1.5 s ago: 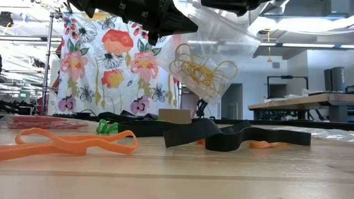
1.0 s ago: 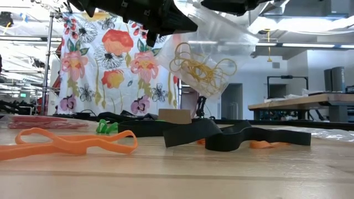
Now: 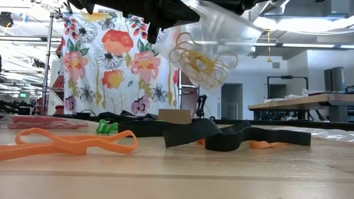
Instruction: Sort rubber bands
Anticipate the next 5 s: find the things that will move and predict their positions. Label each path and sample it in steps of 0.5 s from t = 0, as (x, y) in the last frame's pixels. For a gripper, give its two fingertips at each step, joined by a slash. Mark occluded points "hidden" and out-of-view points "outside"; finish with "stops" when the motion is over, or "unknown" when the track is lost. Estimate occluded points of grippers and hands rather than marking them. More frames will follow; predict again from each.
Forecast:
clear bag of yellow rubber bands: (207, 43) (209, 45) (210, 47) (205, 50) (197, 53) (189, 57) (188, 55) (191, 55) (206, 66) (212, 69) (212, 69)
robot's left gripper: (199, 20)/(199, 20) (200, 14)/(200, 14) (200, 16)/(200, 16) (195, 32)/(198, 26) (197, 25)/(199, 19) (193, 17)/(193, 17) (194, 12)/(194, 12) (194, 9)/(194, 9) (191, 20)/(193, 14) stops
robot's right gripper: outside/(199, 2) outside/(199, 1) outside/(198, 0) outside (199, 1)/(199, 1) (200, 2)/(200, 3) (199, 11)/(201, 17) (199, 12)/(198, 14) (201, 21)/(201, 21) (206, 27)/(206, 27) (206, 28)/(206, 28)

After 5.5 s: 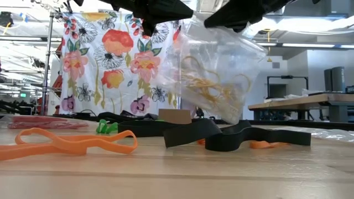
clear bag of yellow rubber bands: (211, 67) (206, 69) (208, 67) (210, 66) (210, 66) (211, 66) (205, 67) (193, 62) (194, 70) stops
robot's left gripper: (192, 16)/(192, 16) (192, 15)/(192, 15) (195, 12)/(195, 12) (195, 12)/(195, 12) (195, 11)/(195, 11) (195, 11)/(195, 11) (195, 11)/(195, 11) (195, 6)/(195, 6) outside outside (191, 9)/(193, 3)
robot's right gripper: (206, 25)/(205, 26) (203, 16)/(201, 22) (202, 10)/(200, 19) (201, 8)/(199, 14) (200, 8)/(199, 13) (200, 10)/(199, 12) (200, 13)/(200, 14) (202, 17)/(202, 17) (204, 26)/(204, 26) stops

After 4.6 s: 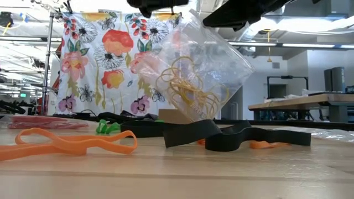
clear bag of yellow rubber bands: (195, 71) (195, 71) (195, 71) (196, 71) (196, 71) (196, 71) (195, 71) (189, 67) (177, 53) (165, 38) (160, 34)
robot's left gripper: outside (191, 10)/(193, 4) (191, 19)/(193, 10) (192, 19)/(194, 9) (201, 22)/(204, 14) (200, 25)/(201, 21) (201, 21)/(201, 21) (203, 12)/(203, 12) (205, 2)/(205, 2) outside outside
robot's right gripper: (203, 23)/(203, 23) (204, 24)/(204, 24) (203, 23)/(203, 23) (203, 23)/(203, 23) (204, 24)/(204, 25) (204, 24)/(204, 24) (204, 25)/(204, 25) (206, 26)/(206, 27) (208, 32)/(208, 32) (209, 34)/(209, 34) (210, 36)/(210, 36)

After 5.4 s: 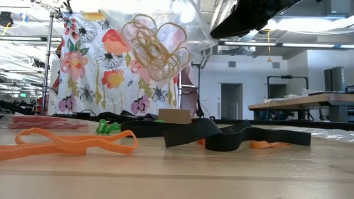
clear bag of yellow rubber bands: (158, 33) (162, 35) (152, 29) (152, 29) (161, 32) (161, 33) (168, 50) (174, 64) (177, 72) (180, 75) (179, 76)
robot's left gripper: outside outside outside outside outside outside (161, 10)/(164, 6) (189, 4)/outside (191, 44)/(196, 48) (189, 43)/(193, 48) (191, 48)/(191, 48)
robot's right gripper: (211, 37)/(211, 37) (202, 19)/(202, 23) (227, 50)/(228, 49) (223, 53)/(219, 58) (203, 34)/(199, 39) (194, 33)/(194, 33) (199, 51)/(199, 51) (199, 54)/(199, 54) (203, 60)/(203, 60) (203, 61)/(203, 61) (203, 55)/(202, 57)

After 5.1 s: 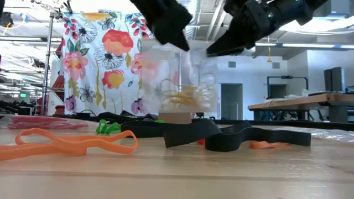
clear bag of yellow rubber bands: (179, 76) (111, 84) (43, 91) (44, 106) (50, 122) stops
empty clear plastic bag: (321, 133) (321, 133) (321, 133) (321, 133) (321, 133) (321, 133) (321, 133) (321, 133) (321, 133) (321, 133) (312, 131)
robot's left gripper: (189, 48)/(189, 48) (120, 22)/(120, 22) (60, 67)/(60, 67) (75, 81)/(75, 81) (83, 81)/(84, 84) (137, 65)/(137, 66) (180, 25)/(181, 25) (177, 40)/(178, 40) (181, 33)/(182, 33) (183, 31)/(184, 31) (185, 28)/(186, 28)
robot's right gripper: (204, 53)/(204, 55) (225, 57)/(223, 60) (221, 53)/(220, 56) (221, 53)/(219, 57) (222, 52)/(220, 56) (255, 80)/(251, 83) (267, 102)/(263, 105) (282, 135)/(278, 135) (272, 120)/(270, 118) (308, 119)/(310, 118) (286, 136)/(288, 134)

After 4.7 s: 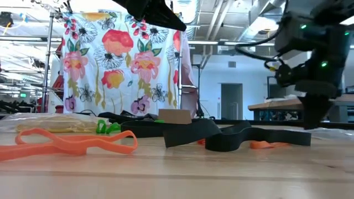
empty clear plastic bag: (321, 133) (304, 129) (279, 104) (281, 60) (283, 22) (288, 8) hidden hidden hidden hidden hidden
robot's left gripper: (184, 29)/(185, 29) (185, 28)/(186, 28) (187, 25)/(187, 24) outside outside outside outside outside outside outside outside
robot's right gripper: (308, 131)/(311, 130) (273, 133)/(273, 133) (251, 90)/(251, 90) (266, 3)/(266, 3) outside outside outside outside outside outside outside

